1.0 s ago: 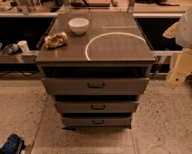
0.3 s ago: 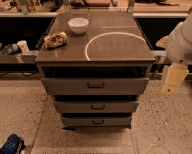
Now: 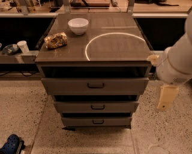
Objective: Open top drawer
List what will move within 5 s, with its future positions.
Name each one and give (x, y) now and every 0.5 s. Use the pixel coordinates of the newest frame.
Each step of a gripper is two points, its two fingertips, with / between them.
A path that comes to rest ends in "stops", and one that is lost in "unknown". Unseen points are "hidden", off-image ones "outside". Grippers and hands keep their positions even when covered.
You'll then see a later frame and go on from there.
grey top drawer: (95, 82) (95, 82) (95, 82) (95, 82) (95, 82) (95, 83) (95, 83) (95, 85) stops
robot gripper: (147, 59)/(159, 110) (144, 64)/(156, 114) (135, 69)/(148, 114) (124, 74)/(137, 113) (121, 75)/(130, 109) (118, 76)/(125, 105) (117, 78)/(122, 100) (118, 80)/(126, 102) (119, 76)/(134, 111) (119, 77)/(135, 111) (120, 86)/(133, 112)

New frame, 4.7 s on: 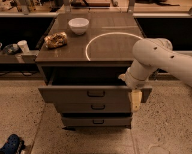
grey top drawer: (95, 87) (95, 87) (95, 87) (95, 87) (95, 87) (95, 87) (95, 87) (95, 90) (95, 94) (95, 97) (95, 99)
robot gripper: (119, 77)/(135, 111) (121, 91)/(132, 112) (120, 90)/(134, 115) (118, 83)/(135, 116) (116, 79)/(132, 111) (115, 83)/(129, 109) (115, 85)/(126, 109) (116, 91)/(130, 117) (120, 98)/(136, 128) (124, 101)/(144, 137) (126, 95)/(150, 138)

